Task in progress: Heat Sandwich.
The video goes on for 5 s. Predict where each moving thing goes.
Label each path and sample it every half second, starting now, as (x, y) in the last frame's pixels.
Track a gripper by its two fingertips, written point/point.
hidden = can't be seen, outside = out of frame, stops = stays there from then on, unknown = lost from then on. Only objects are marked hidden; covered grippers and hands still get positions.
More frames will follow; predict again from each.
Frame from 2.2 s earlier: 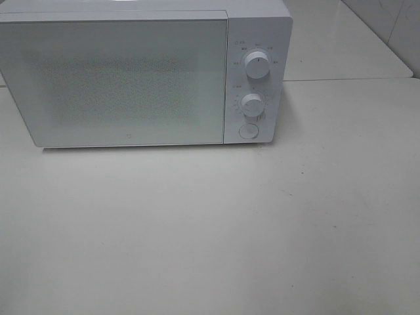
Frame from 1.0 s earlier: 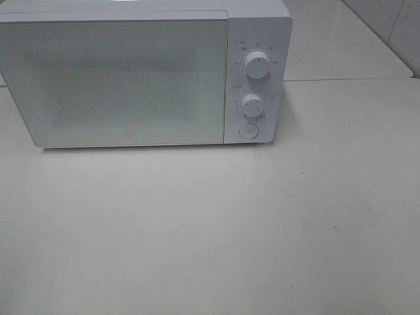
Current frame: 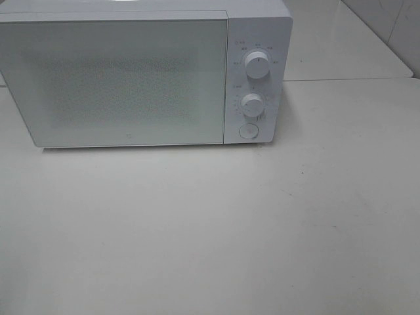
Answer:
black robot gripper: outside outside outside outside (393, 67)/(396, 70) (359, 98)/(363, 101) (324, 114)/(327, 116) (288, 129)/(291, 132) (268, 135)/(270, 138) (257, 136)/(259, 138) (251, 135)/(252, 138)

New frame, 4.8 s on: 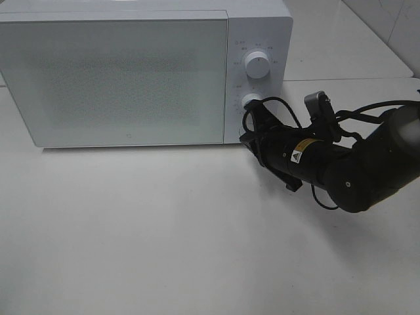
white microwave door: (120, 81) (120, 81) (120, 81) (120, 81) (120, 81) (120, 81) (95, 109) (63, 143) (31, 168) stops
black robot gripper: (251, 136)/(252, 138) (250, 134)/(252, 137) (250, 132)/(251, 135) (249, 131)/(250, 133) (248, 130)/(249, 133) (248, 130)/(249, 133) (248, 129)/(249, 132) (247, 129)/(249, 131) (248, 129)/(249, 132) (250, 133)/(251, 136) (257, 142)/(259, 144)

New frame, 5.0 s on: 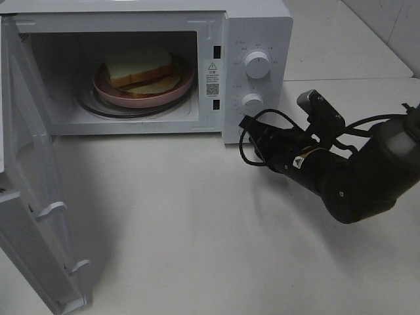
black robot gripper: (257, 142)/(259, 144) (275, 156)/(277, 159) (306, 160)/(309, 161) (340, 150)/(344, 151) (371, 135)/(376, 136) (392, 145)/(396, 146) (363, 165)/(371, 169) (282, 164)/(292, 159) (202, 148)/(211, 135) (168, 147)/(167, 128) (159, 145)/(155, 123)

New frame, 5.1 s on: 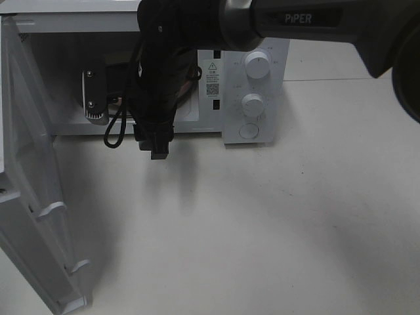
black robot gripper: (157, 144)/(153, 122) (150, 128)/(147, 105) (152, 125)/(152, 102) (150, 125)/(153, 102) (149, 124)/(152, 101) (148, 119)/(153, 96) (148, 111)/(155, 89) (150, 107)/(158, 86) (151, 105)/(159, 86) (153, 104)/(159, 89) (154, 104)/(157, 94)

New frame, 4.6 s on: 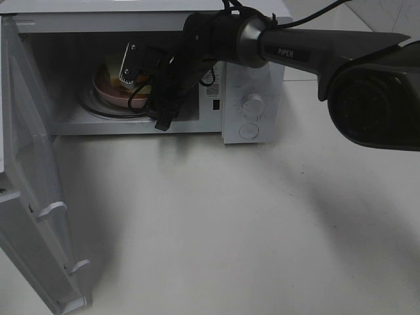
pink plate with sandwich: (143, 80) (144, 80) (145, 80) (144, 79) (144, 79) (144, 80) (143, 82) (142, 83) (145, 99) (149, 117) (185, 138)
black robot gripper: (154, 104)/(159, 90) (154, 104)/(157, 96) (154, 105)/(156, 100) (155, 105)/(156, 100) (155, 105)/(156, 100) (154, 106)/(154, 101) (152, 108)/(153, 103) (151, 110)/(151, 104) (158, 129)/(157, 123) (165, 150)/(165, 144) (210, 174)/(209, 167)

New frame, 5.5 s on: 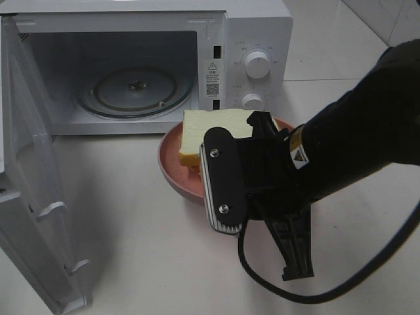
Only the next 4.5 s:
pink plate with sandwich: (231, 157) (299, 154) hidden hidden hidden hidden hidden (419, 191) (419, 188) (419, 188)
black robot gripper: (259, 193)/(257, 185) (312, 192)/(312, 184) (359, 183)/(360, 175) (405, 174)/(407, 167) (412, 195)/(415, 189) (405, 204)/(410, 198) (394, 199)/(404, 190) (381, 181)/(398, 173) (385, 142)/(403, 137) (405, 129)/(417, 121)

